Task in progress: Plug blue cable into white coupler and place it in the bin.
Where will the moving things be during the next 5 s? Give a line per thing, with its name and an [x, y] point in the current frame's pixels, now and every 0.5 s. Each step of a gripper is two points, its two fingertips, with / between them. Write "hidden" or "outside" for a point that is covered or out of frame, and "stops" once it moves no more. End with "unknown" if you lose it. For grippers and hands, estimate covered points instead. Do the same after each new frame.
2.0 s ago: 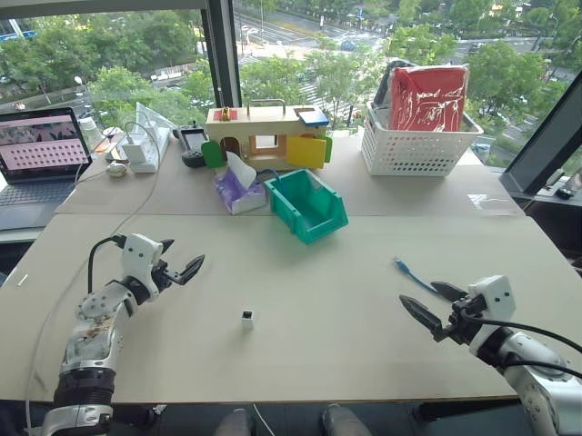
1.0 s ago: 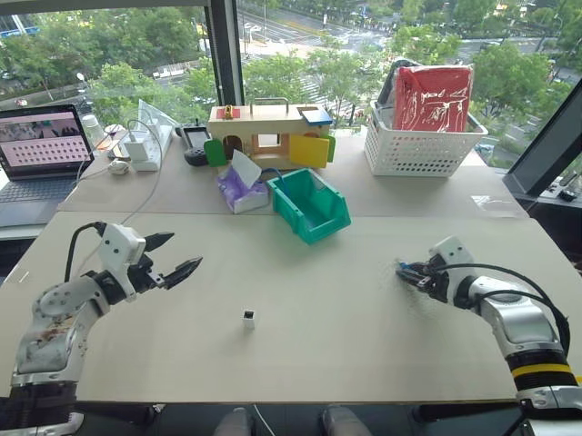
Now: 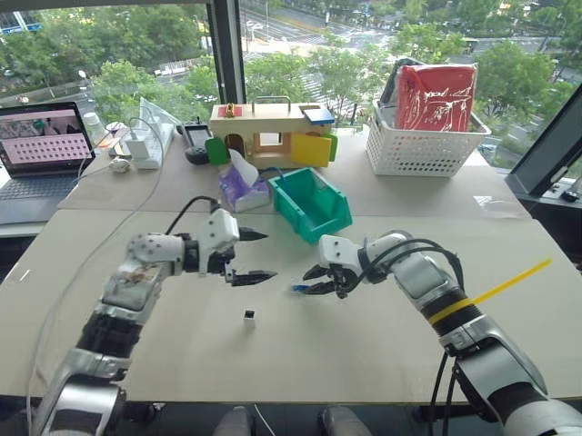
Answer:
blue cable: [337, 277] [341, 275] [341, 275] [344, 263] [369, 251] [369, 256] [367, 257] [366, 259] [370, 256] [366, 262] [375, 258]
left gripper: [268, 236]/[277, 273] [298, 255]/[295, 291] [300, 272]/[297, 294] [303, 267]/[304, 273] [333, 259]/[335, 266] [328, 265]/[330, 272] stops
right gripper: [301, 291]/[303, 278] [338, 278]/[346, 250] [345, 276]/[361, 253] [337, 263]/[359, 256] [359, 260]/[358, 251] [353, 252]/[350, 240] [340, 260]/[337, 250] [331, 268]/[330, 259] [332, 272]/[331, 264] [334, 266]/[333, 258] [338, 269]/[336, 261]

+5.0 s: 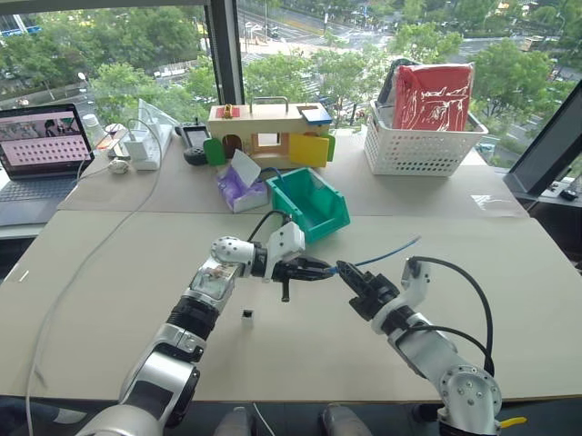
blue cable: [375, 258] [363, 256] [349, 254] [347, 255] [360, 257] [371, 261] [390, 254] [402, 253] [377, 250] [374, 252] [373, 253]
white coupler: [248, 319] [248, 319] [248, 319] [248, 319] [248, 319] [236, 310] [295, 290] [313, 281] [319, 280] stops
left gripper: [331, 265]/[334, 274] [284, 259]/[294, 278] [225, 252]/[244, 282] [217, 302]/[252, 320] [236, 301]/[269, 317] [239, 304]/[249, 308] [303, 289]/[307, 300] [321, 282]/[325, 292] [326, 282]/[329, 292] stops
right gripper: [338, 269]/[336, 261] [330, 267]/[327, 260] [319, 266]/[316, 258] [316, 272]/[314, 265] [325, 276]/[322, 269] [335, 278]/[332, 271] [348, 271]/[346, 263] [356, 270]/[354, 262] [336, 271]/[334, 263] stops

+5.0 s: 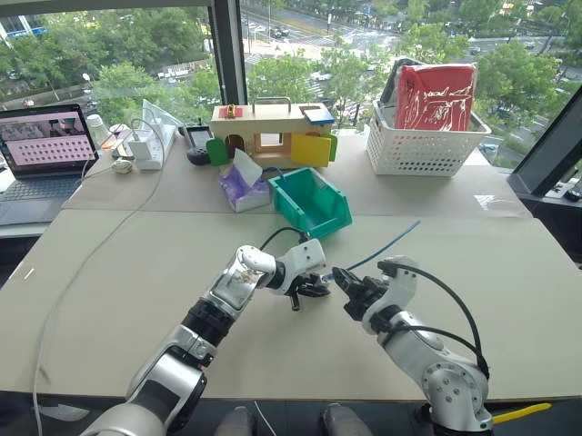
blue cable: [373, 253] [371, 249] [366, 241] [365, 240] [370, 246] [364, 238] [365, 241] [376, 255] [407, 243] [411, 126] [296, 150]
white coupler: [319, 280] [320, 278] [322, 277] [327, 280] [330, 285] [331, 286] [328, 287] [332, 295] [358, 276] [350, 183] [304, 205]
left gripper: [327, 283]/[330, 292] [327, 282]/[330, 291] [327, 282]/[330, 290] [330, 285]/[334, 293] [334, 288]/[337, 296] [335, 289]/[337, 297] [332, 290]/[336, 298] [333, 267]/[344, 290] [335, 248]/[351, 280] [285, 228]/[304, 257] [238, 223]/[267, 243]
right gripper: [334, 274]/[332, 267] [332, 273]/[331, 265] [330, 272]/[329, 265] [330, 273]/[331, 267] [334, 276]/[334, 270] [333, 277]/[334, 272] [331, 279]/[332, 273] [343, 292]/[345, 286] [375, 270]/[374, 263] [365, 173]/[363, 167] [312, 181]/[326, 172]

